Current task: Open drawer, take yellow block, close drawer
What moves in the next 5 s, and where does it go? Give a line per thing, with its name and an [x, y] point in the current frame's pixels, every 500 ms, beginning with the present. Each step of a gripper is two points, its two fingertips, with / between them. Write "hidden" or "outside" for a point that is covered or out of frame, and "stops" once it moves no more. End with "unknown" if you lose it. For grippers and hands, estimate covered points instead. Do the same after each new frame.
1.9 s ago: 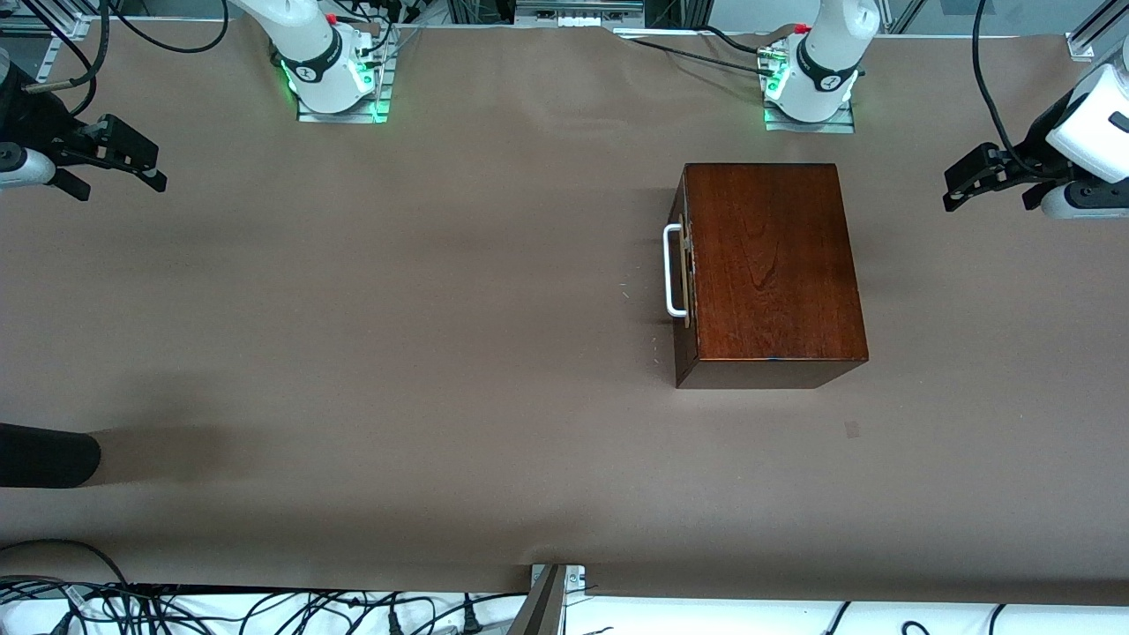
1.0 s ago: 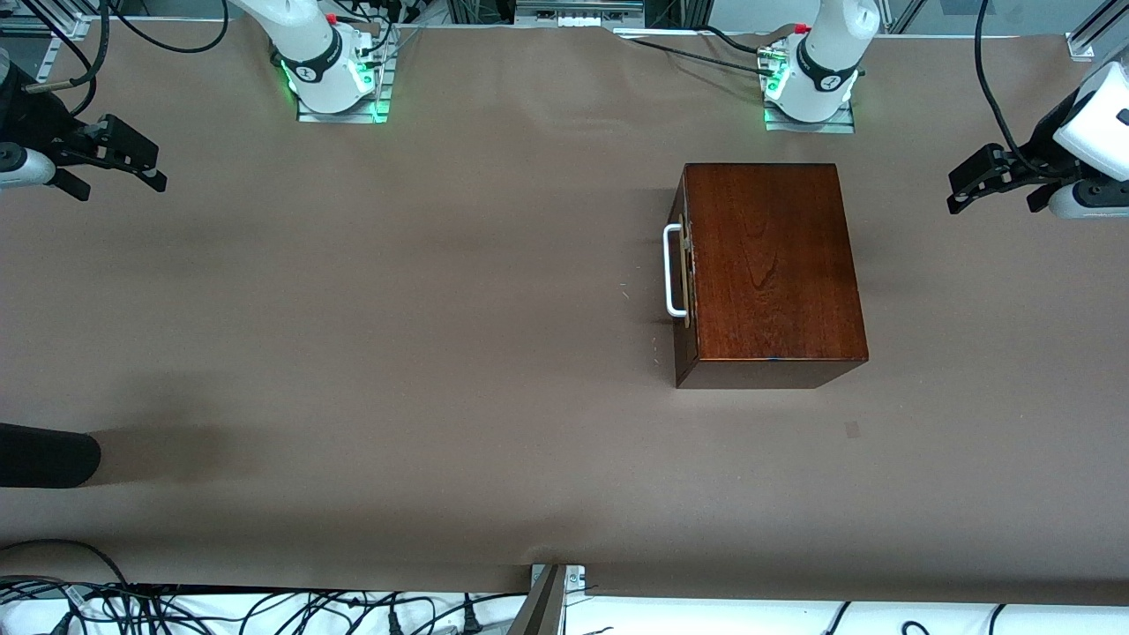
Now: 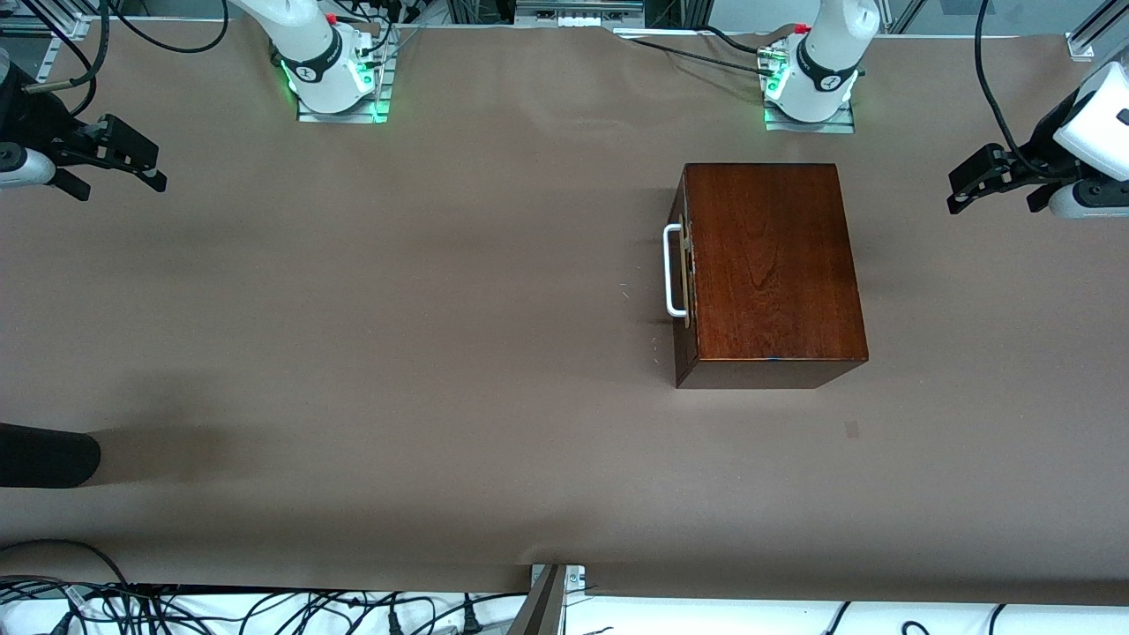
robot's left gripper: [954, 206]/[1029, 204] [954, 206]/[1029, 204] [954, 206]/[1029, 204] [951, 205]/[1026, 204] [891, 202]/[965, 204] [758, 202]/[827, 201] [653, 223]/[713, 218] [616, 243]/[668, 233] [618, 267]/[668, 257] [620, 279]/[668, 269] [625, 286]/[673, 276]

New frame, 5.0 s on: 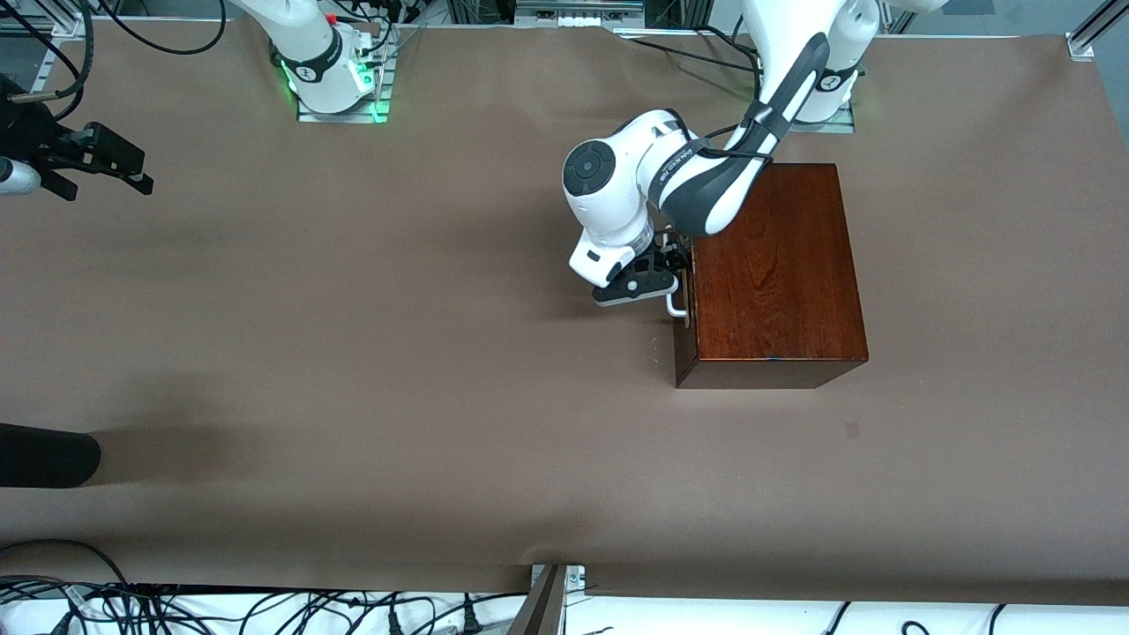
wooden drawer with white handle: [760, 272] [760, 272] [754, 272] [745, 272] [728, 272] [713, 272] [701, 272] [688, 272] stops
yellow block: hidden hidden hidden hidden [697, 275] [682, 275] [669, 275] [659, 275] stops
robot's left gripper: [624, 285]/[672, 275] [626, 286]/[674, 276] [622, 289]/[669, 278] [607, 288]/[655, 276] [587, 287]/[635, 276] [568, 287]/[616, 276] [560, 287]/[607, 276] [547, 286]/[594, 275] [542, 287]/[589, 275] [541, 279]/[588, 266] [544, 251]/[594, 236]
robot's right gripper: [78, 194]/[147, 189] [78, 194]/[147, 189] [86, 197]/[156, 191] [88, 201]/[158, 195] [92, 205]/[161, 199] stops

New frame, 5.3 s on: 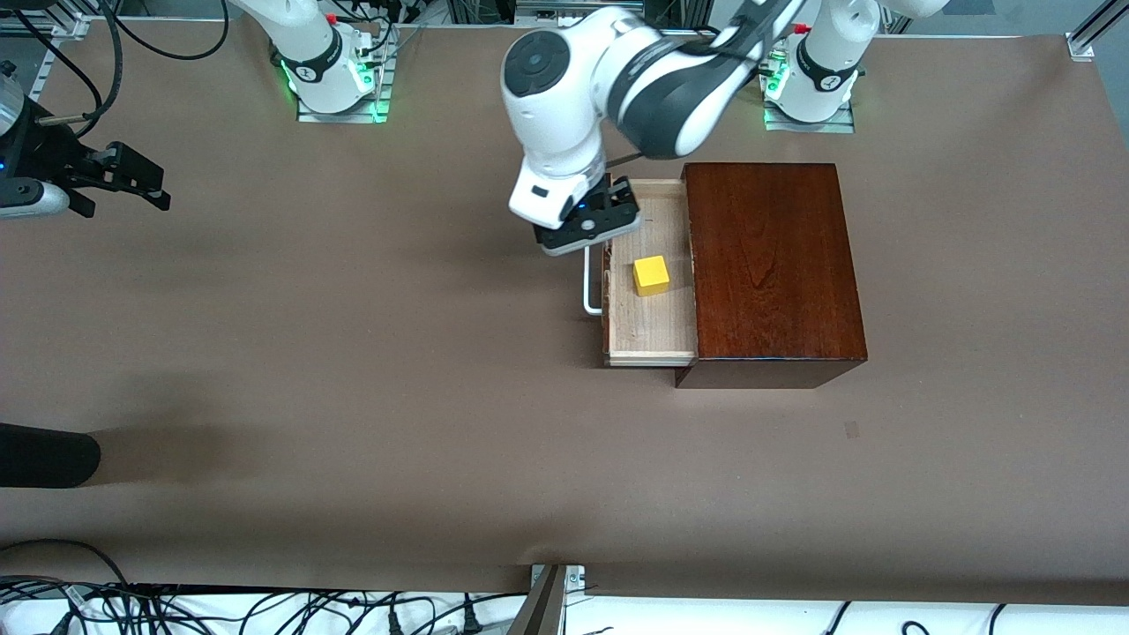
robot's left gripper: [563, 244]/[617, 226] [661, 231]/[724, 210] [807, 188]/[881, 174] [922, 185]/[998, 178] [940, 194]/[1014, 188] [942, 193]/[1017, 187] [954, 195]/[1028, 188] [957, 201]/[1031, 194] [954, 216]/[1026, 208] stops
robot's right gripper: [95, 211]/[164, 204] [101, 213]/[171, 206] [107, 214]/[177, 205] [101, 213]/[173, 205] [96, 212]/[169, 204] [163, 205]/[234, 201] [311, 178]/[379, 188] [463, 136]/[524, 161] [571, 157]/[613, 197] [615, 189]/[622, 240] [634, 198]/[636, 247]

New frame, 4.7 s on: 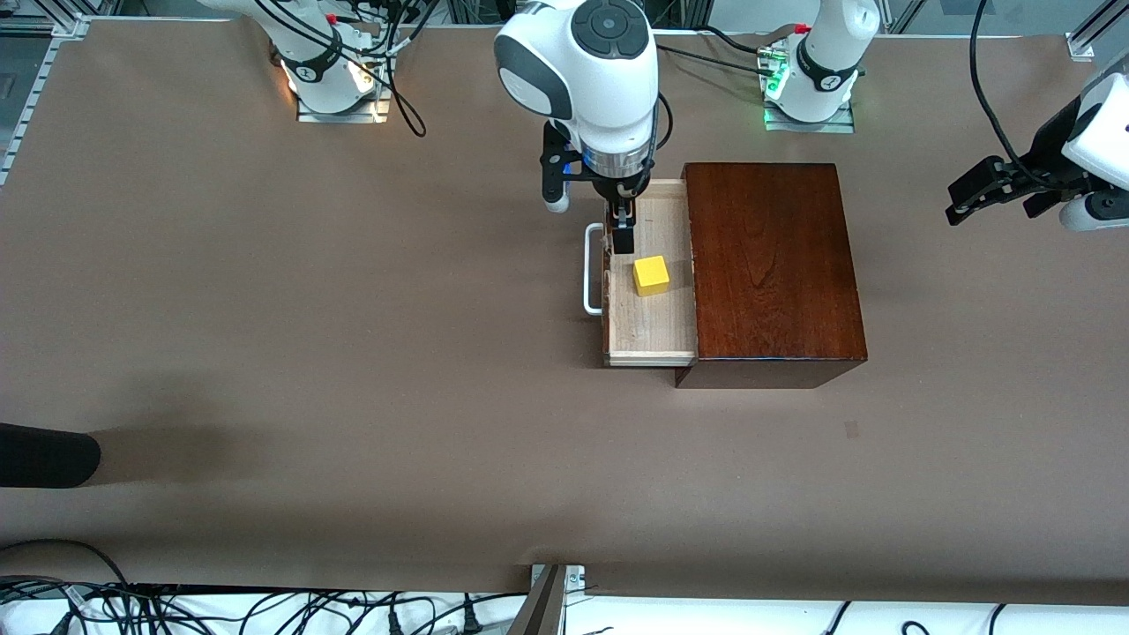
yellow block: [651, 275] [651, 275] [651, 275] [651, 275] [649, 273] [647, 271] [638, 258] [610, 228] [536, 216] [396, 231] [260, 246]
robot's right gripper: [623, 198]/[624, 249] [642, 201]/[645, 249] [643, 224]/[652, 269] [642, 244]/[651, 288] [645, 243]/[655, 285] [644, 255]/[651, 285] [641, 256]/[646, 281] [628, 222]/[633, 250] [550, 191]/[560, 222] [412, 218]/[433, 248] [241, 234]/[273, 256]

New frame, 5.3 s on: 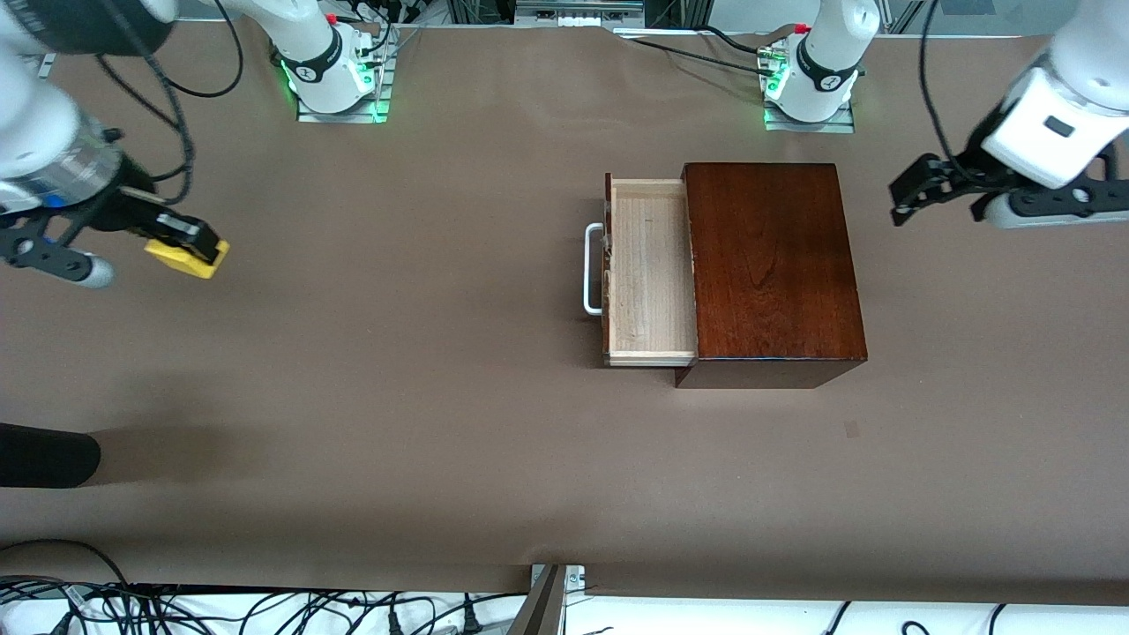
wooden drawer with white handle: [681, 272] [681, 272] [681, 272] [681, 272] [681, 272] [681, 272] [682, 272] [686, 272] [701, 272] [717, 272] [748, 272]
yellow block: [187, 254] [158, 260] [224, 290] [278, 308] [292, 311] [305, 315] stops
robot's left gripper: [894, 217]/[968, 213] [781, 222]/[849, 210] [664, 231]/[722, 209] [584, 241]/[632, 209] [528, 247]/[558, 221] [540, 246]/[540, 246] [565, 271]/[566, 270] [579, 274]/[579, 274] [595, 278]/[595, 277] [603, 280]/[603, 279] [653, 289]/[653, 288]
robot's right gripper: [168, 243]/[207, 256] [138, 254]/[177, 255] [213, 291]/[246, 291] [273, 311]/[301, 309] [288, 318]/[316, 315] [292, 319]/[318, 316] [280, 320]/[326, 315] [275, 314]/[321, 308] [233, 286]/[285, 280] [160, 240]/[217, 235] [136, 222]/[198, 217]

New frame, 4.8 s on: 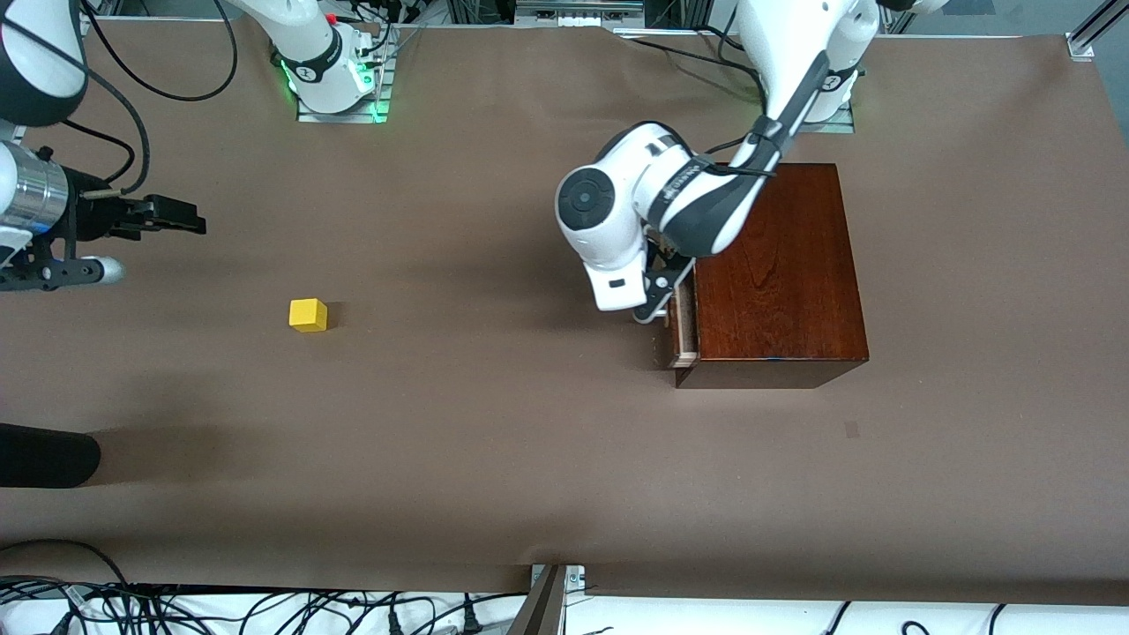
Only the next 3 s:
robot's left gripper: [636, 286]/[636, 286] [662, 288]/[662, 287] [651, 262]/[651, 261] [693, 243]/[711, 230] [785, 231]/[846, 206] [874, 200]/[944, 190] [914, 195]/[987, 190]
robot's right gripper: [141, 232]/[201, 226] [130, 207]/[193, 201] [147, 211]/[210, 204] [136, 214]/[199, 209] [117, 214]/[183, 210] stops

